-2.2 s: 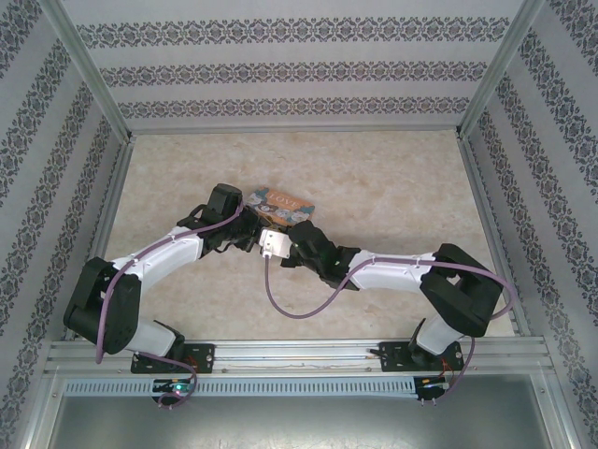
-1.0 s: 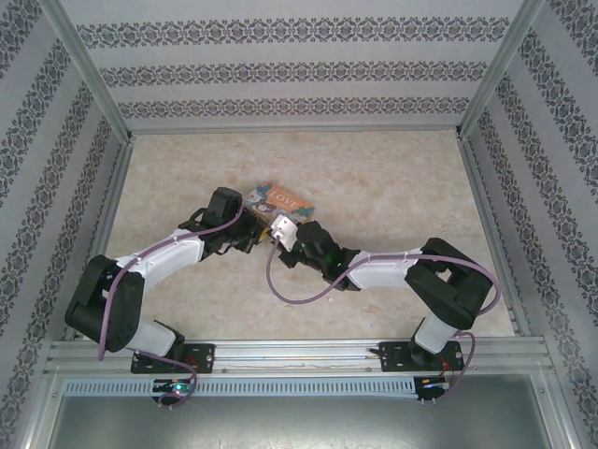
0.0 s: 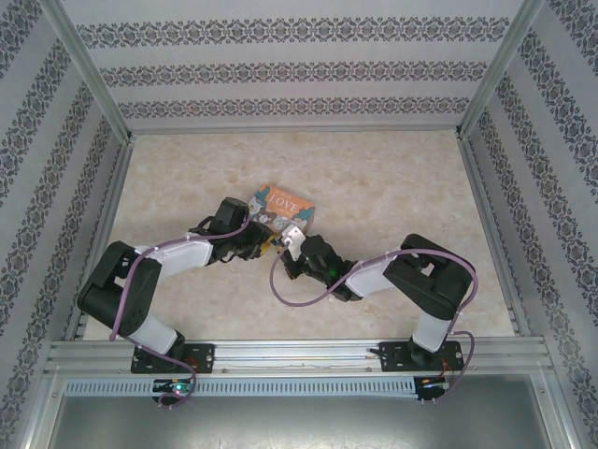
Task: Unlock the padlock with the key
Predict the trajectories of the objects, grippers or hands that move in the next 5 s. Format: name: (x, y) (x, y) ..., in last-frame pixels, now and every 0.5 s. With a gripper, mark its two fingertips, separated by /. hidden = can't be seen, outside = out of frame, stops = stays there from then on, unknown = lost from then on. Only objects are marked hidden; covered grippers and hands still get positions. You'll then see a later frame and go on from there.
small blue padlock: (276, 242) (281, 242) (289, 243) (283, 248) (281, 247) stops
small silver key: (279, 249) (288, 249) (296, 250) (285, 257) (282, 256) (278, 255) (276, 252) stops
robot's left gripper: (268, 244)/(272, 237) (249, 220)/(261, 206) (227, 200)/(250, 193) (212, 203)/(237, 194) (229, 209)/(252, 201) (247, 220)/(262, 212) (248, 233)/(260, 225) (245, 230)/(258, 221) (249, 205)/(259, 199) (262, 207)/(270, 202) (263, 208)/(271, 204)
robot's right gripper: (281, 247)/(281, 247) (289, 250)/(289, 250) (297, 251)/(297, 251) (301, 251)/(311, 250) (293, 243)/(312, 245) (285, 235)/(304, 238) (288, 218)/(307, 222) (292, 222)/(312, 224) (291, 234)/(308, 235) (277, 237)/(292, 239) (274, 237)/(285, 239)

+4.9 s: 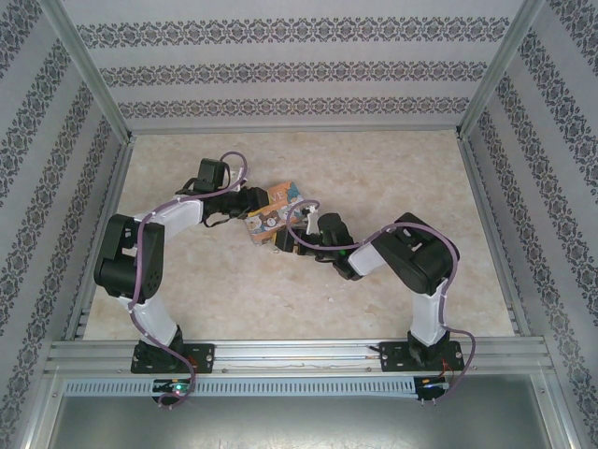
small blue padlock: (280, 242) (281, 242) (281, 242) (282, 244) (283, 245) (284, 242) (292, 236) (303, 234) (315, 236) (326, 256) (335, 288)
small silver key: (276, 251) (276, 250) (277, 250) (278, 251) (279, 253) (281, 250) (289, 241) (299, 240) (312, 244) (324, 265) (335, 298)
robot's left gripper: (263, 208)/(271, 204) (264, 208)/(271, 204) (264, 209)/(271, 204) (264, 209)/(271, 204) (263, 212)/(271, 208) (264, 216)/(271, 212) (264, 216)/(271, 211) (263, 214)/(272, 208) (229, 189)/(247, 187) (183, 198)/(216, 200) (179, 192)/(214, 197)
robot's right gripper: (274, 236)/(286, 238) (276, 236)/(285, 238) (278, 237)/(284, 238) (283, 238)/(285, 238) (286, 239)/(286, 239) (290, 236)/(290, 236) (295, 230)/(295, 230) (313, 221)/(313, 221) (320, 225)/(320, 225) (329, 256)/(329, 256) (338, 288)/(338, 288)

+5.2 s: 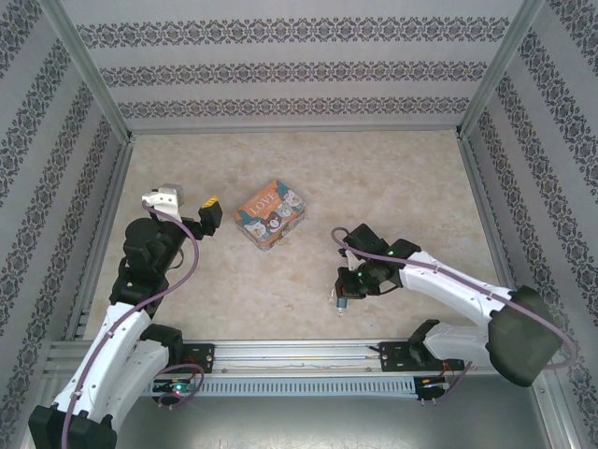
robot's left gripper: (179, 192)/(214, 198) (178, 192)/(214, 198) (178, 193)/(214, 199) (178, 193)/(214, 200) (170, 194)/(207, 198) (150, 203)/(189, 200) (142, 217)/(180, 209) (140, 225)/(178, 215) (148, 230)/(183, 222) (153, 228)/(187, 221) (167, 220)/(200, 216)
robot's right gripper: (339, 295)/(339, 295) (336, 300)/(336, 300) (332, 300)/(332, 300) (328, 298)/(335, 298) (330, 278)/(344, 279) (353, 238)/(374, 240) (381, 215)/(414, 220) (400, 211)/(433, 215) (395, 210)/(427, 213) (393, 202)/(425, 205) (393, 204)/(425, 207)

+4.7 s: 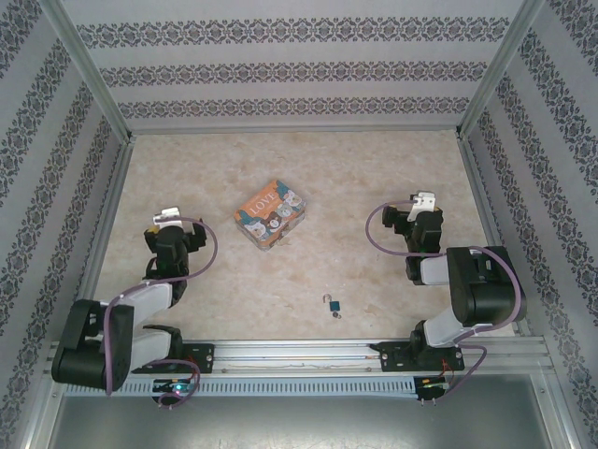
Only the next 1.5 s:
robot's left gripper: (159, 227)/(192, 221) (169, 216)/(202, 213) (169, 217)/(201, 214) (174, 206)/(206, 204)

